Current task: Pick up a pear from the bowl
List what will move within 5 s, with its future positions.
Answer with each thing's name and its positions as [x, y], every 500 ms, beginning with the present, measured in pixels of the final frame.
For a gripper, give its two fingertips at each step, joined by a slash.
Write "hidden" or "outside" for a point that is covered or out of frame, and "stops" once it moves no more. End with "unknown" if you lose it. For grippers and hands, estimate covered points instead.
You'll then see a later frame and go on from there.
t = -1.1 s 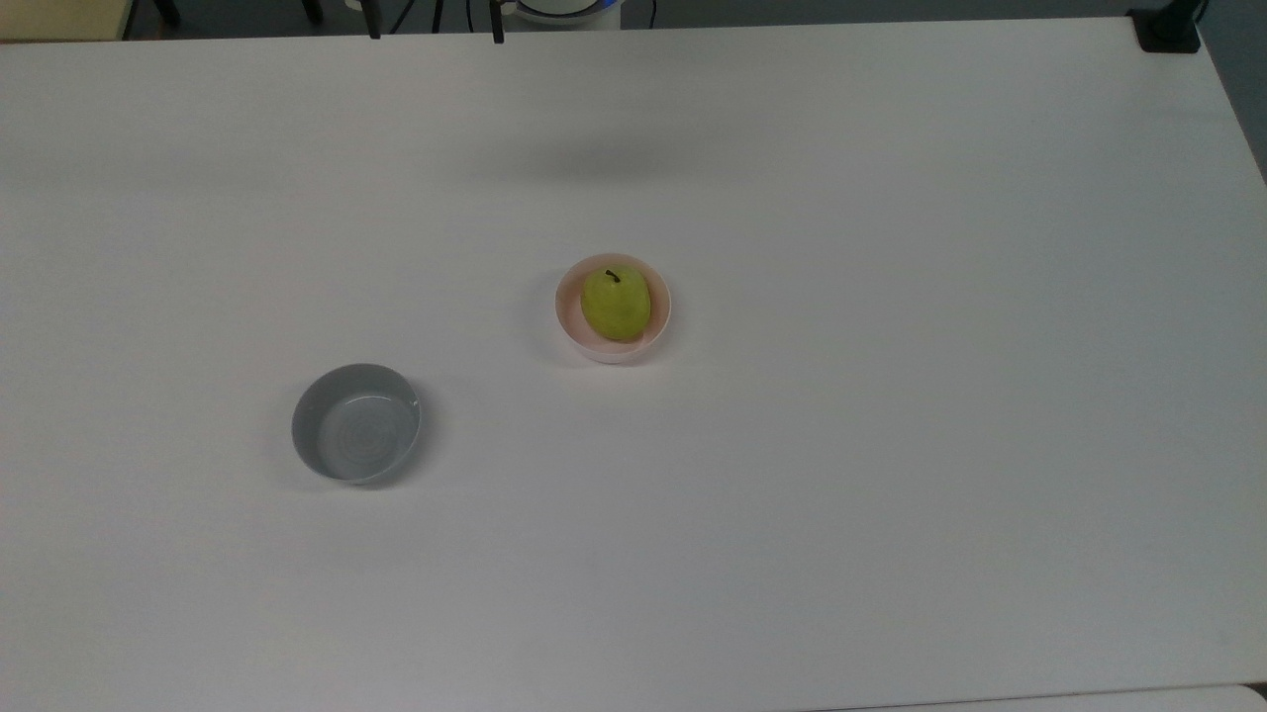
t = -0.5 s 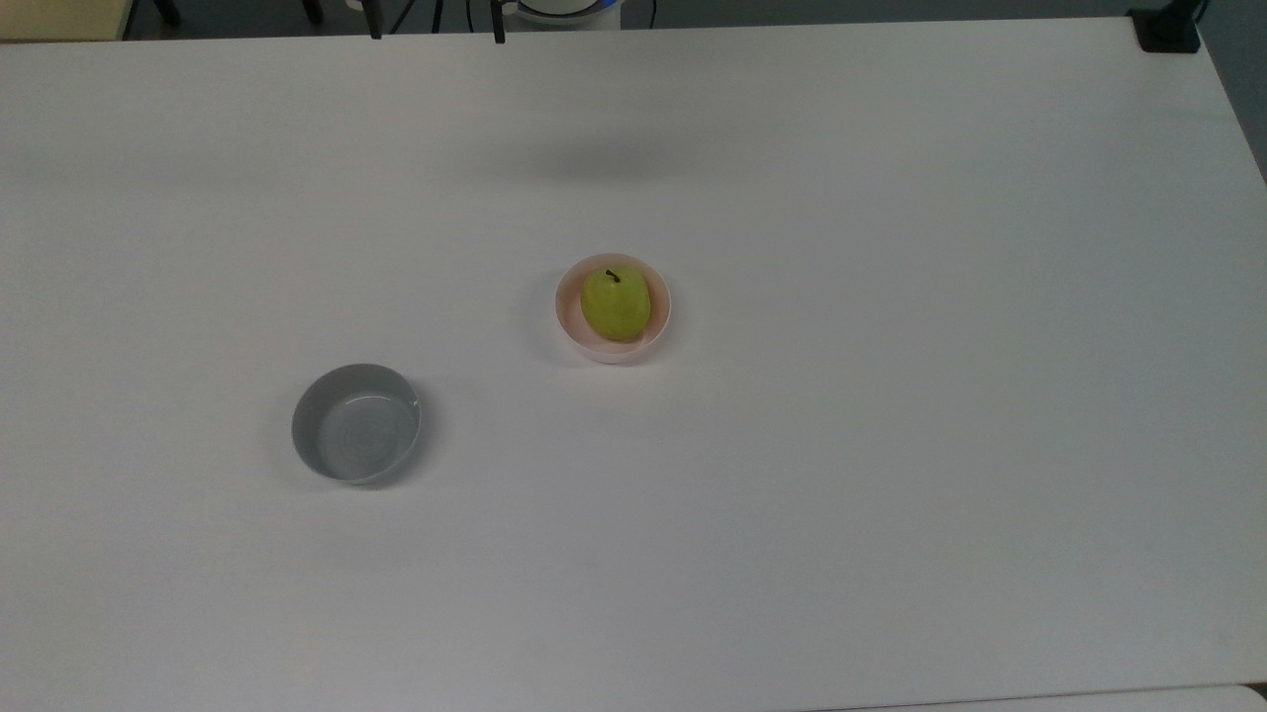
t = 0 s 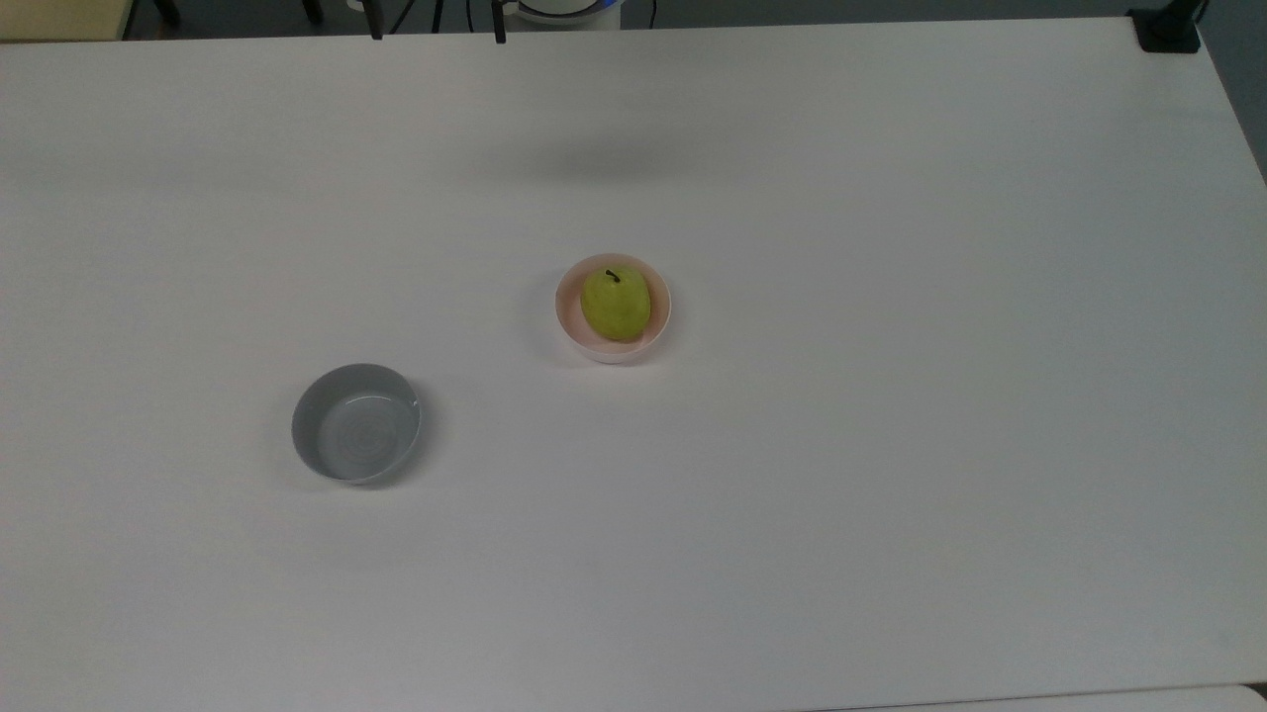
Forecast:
green pear: [616, 303] [616, 303] [616, 303] [616, 303] [617, 303] [622, 305] [623, 311] [578, 276] [435, 238] [258, 202] [254, 280]
black robot gripper: [378, 38]/[501, 42] [430, 111]/[543, 90] [505, 213]/[604, 184] [567, 269]/[661, 251] [576, 296]/[661, 277] [592, 303]/[653, 290] [595, 309]/[653, 297] [546, 272]/[611, 264] [398, 234]/[467, 227] [217, 198]/[288, 192] [214, 275]/[279, 269]

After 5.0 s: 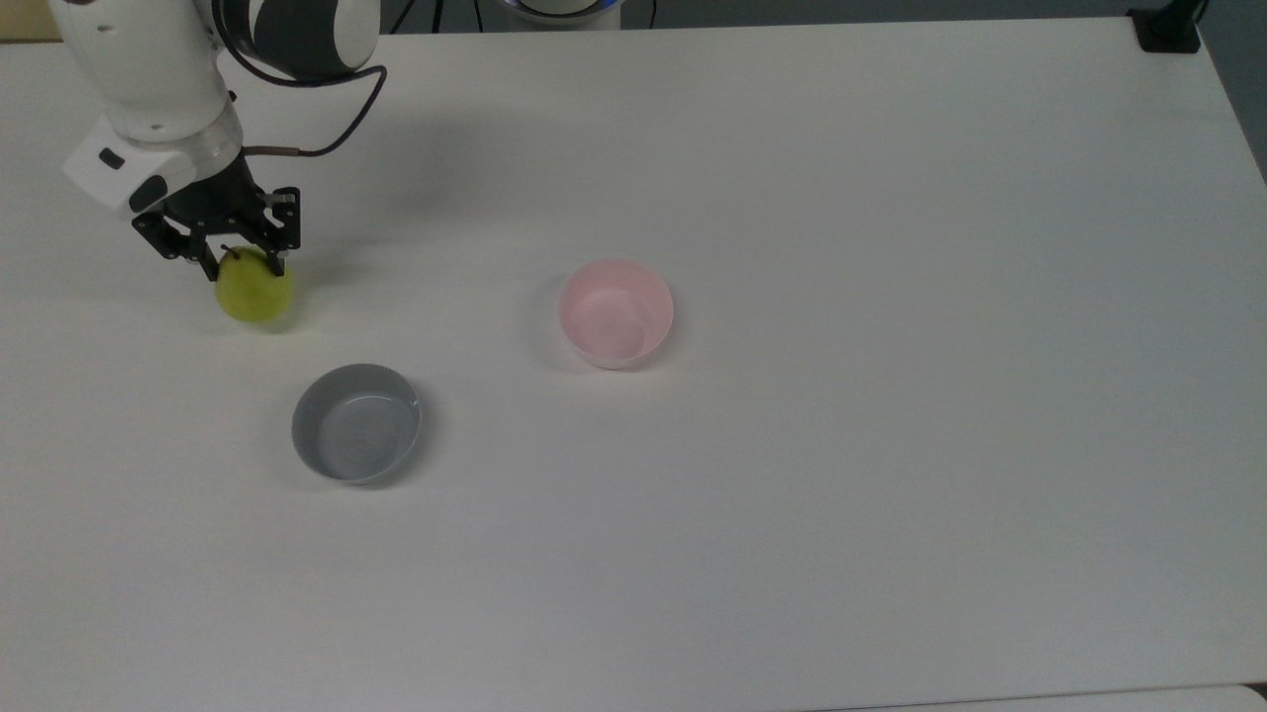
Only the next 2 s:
black robot gripper: [214, 279]/[279, 273] [206, 287]/[289, 280] [188, 264]/[294, 258] [176, 198]/[291, 196] outside

